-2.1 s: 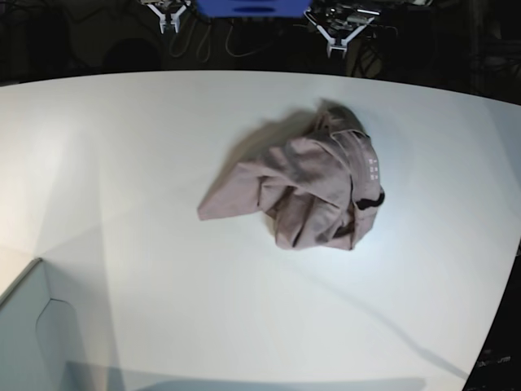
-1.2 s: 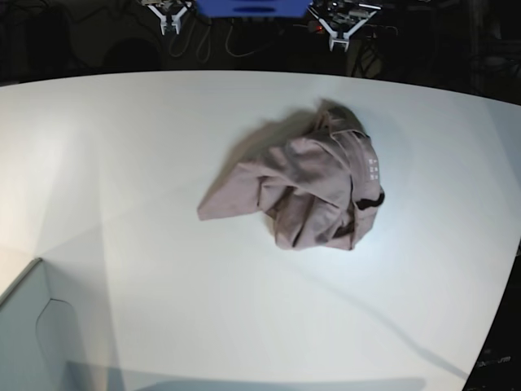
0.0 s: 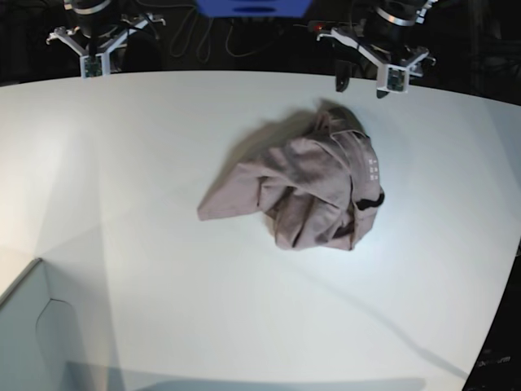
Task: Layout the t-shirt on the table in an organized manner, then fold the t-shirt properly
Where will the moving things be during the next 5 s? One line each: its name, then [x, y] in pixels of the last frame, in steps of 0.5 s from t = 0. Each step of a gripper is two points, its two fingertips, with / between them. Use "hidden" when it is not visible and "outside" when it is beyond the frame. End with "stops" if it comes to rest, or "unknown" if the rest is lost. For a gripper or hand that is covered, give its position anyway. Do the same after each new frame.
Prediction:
mauve t-shirt: [309, 186] [309, 186] [311, 186] [322, 196] [345, 233] [347, 266] [306, 263] [271, 249] [248, 235] stops
robot's left gripper: [376, 92]/[342, 85] [357, 127]/[322, 126] [339, 121]/[327, 120] [395, 171]/[393, 171] [380, 334]/[378, 334] outside outside [140, 322]/[108, 297] [357, 269]/[321, 263] [443, 173]/[405, 175] [441, 148]/[400, 151]
robot's right gripper: [118, 66]/[116, 66] [122, 67]/[114, 68] [121, 67]/[113, 68] [122, 70]/[113, 71] [121, 82]/[112, 82] [121, 84]/[113, 85] [123, 92]/[115, 92] [123, 93]/[115, 93] [150, 118]/[142, 119] [238, 187]/[207, 200] [261, 208]/[233, 228]

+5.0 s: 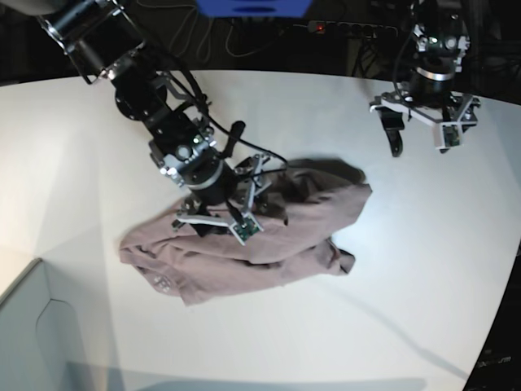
mauve t-shirt: [248, 235] [248, 235] [250, 236] [252, 238] [240, 237] [191, 232] [177, 231] [184, 231] [202, 256] [219, 311] [219, 329]
robot's left gripper: [441, 148]/[400, 151] [443, 149]/[402, 152] [456, 147]/[415, 152] [466, 145]/[427, 151] [422, 166]/[380, 170] [326, 174]/[286, 171] [294, 144]/[255, 129] [252, 156]/[237, 150] [366, 234]/[360, 233] [427, 380]/[419, 379] [462, 373]/[453, 372]
robot's right gripper: [261, 208]/[233, 228] [275, 203]/[250, 224] [279, 214]/[256, 234] [247, 237]/[246, 237] [100, 294]/[99, 294] [30, 270]/[29, 270] [32, 266]/[31, 266] [31, 267]/[30, 267] [29, 284]/[28, 284] [3, 347]/[2, 347] outside

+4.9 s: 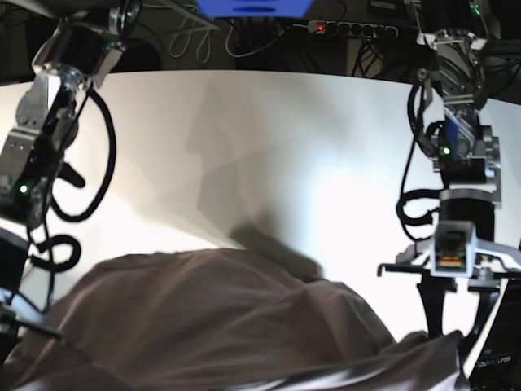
mauve t-shirt: [218, 336] [224, 303] [236, 290] [249, 278] [256, 267] [262, 264] stops
robot's left gripper: [457, 370]/[448, 369] [460, 369]/[451, 369] [422, 293]/[415, 292] [440, 309]/[399, 310] [419, 255]/[385, 254] [407, 240]/[377, 246] [396, 249]/[396, 249] [419, 247]/[391, 255] [418, 244]/[388, 259] [395, 251]/[380, 258] [407, 294]/[406, 295]
robot's right gripper: outside outside outside outside [156, 377]/[154, 377] [154, 347]/[148, 347] [149, 323]/[144, 323] [145, 319]/[139, 319] [146, 312]/[140, 312] stops

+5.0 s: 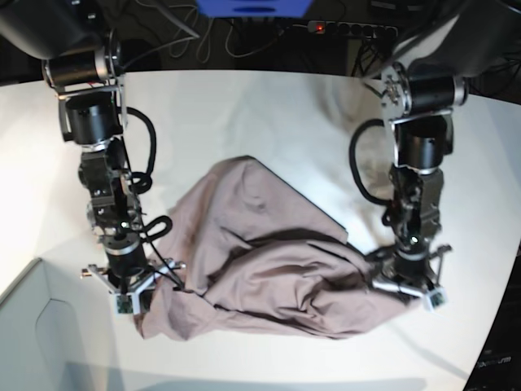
mauve t-shirt: [264, 263] [279, 275] [276, 272] [272, 268] [261, 263] [244, 258] [234, 255] [234, 255] [234, 255] [244, 262] [263, 271]
robot's left gripper: [407, 294]/[406, 295] outside outside [434, 298]/[401, 299] [469, 239]/[439, 249] [441, 231]/[410, 240] [405, 220]/[373, 229] [397, 240]/[362, 245] [384, 242]/[368, 245] [422, 251]/[421, 252] [450, 216]/[450, 217]
robot's right gripper: [146, 309]/[141, 309] [135, 318]/[135, 318] [155, 237]/[150, 237] [250, 207]/[221, 215] [221, 178]/[215, 180] [100, 189]/[97, 190] [83, 197]/[81, 197] [93, 199]/[91, 199] [92, 200]/[90, 199] [80, 237]/[78, 237] [69, 294]/[67, 293]

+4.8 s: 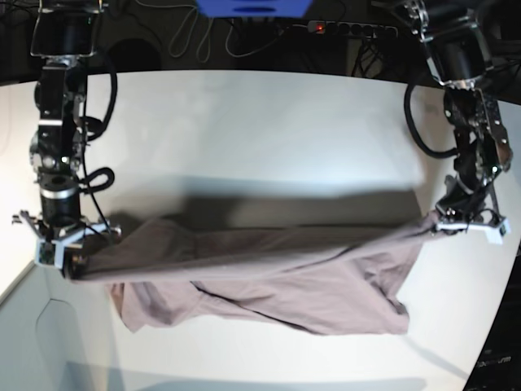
mauve t-shirt: [256, 273] [273, 267] [270, 264] [268, 264] [267, 264] [267, 264] [266, 261] [261, 248] [256, 239] stops
robot's left gripper: [449, 230]/[448, 231] [450, 213]/[449, 214] [468, 223]/[450, 242] [459, 197]/[441, 215] [474, 179]/[459, 199] [473, 178]/[458, 198] [472, 177]/[457, 197] [461, 168]/[446, 188] [427, 170]/[408, 187] [441, 163]/[423, 180] [427, 159]/[417, 170]
robot's right gripper: [70, 275]/[68, 275] [105, 287]/[103, 287] [124, 298]/[96, 299] [190, 217]/[163, 224] [191, 217]/[167, 225] [182, 221]/[181, 221] [154, 213]/[152, 214] [108, 171]/[106, 171] [117, 160]/[116, 160] stops

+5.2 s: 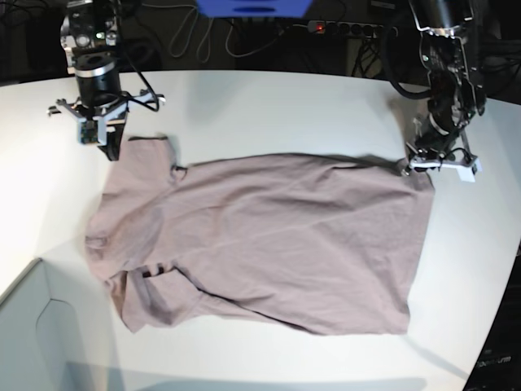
robot's left gripper: [420, 165]/[419, 166] [415, 206]/[415, 206] [388, 253]/[388, 253] [410, 242]/[392, 263] [415, 204]/[399, 225] [406, 208]/[391, 230] [404, 216]/[395, 229] [403, 218]/[394, 231] [407, 210]/[394, 227] [399, 212]/[389, 227] [403, 223]/[397, 230]
robot's right gripper: [116, 157]/[115, 158] [118, 160]/[116, 160] [134, 159]/[132, 159] [134, 159]/[132, 159] [134, 158]/[133, 158] [134, 158]/[133, 158] [134, 158]/[133, 158] [134, 163]/[132, 163] stops

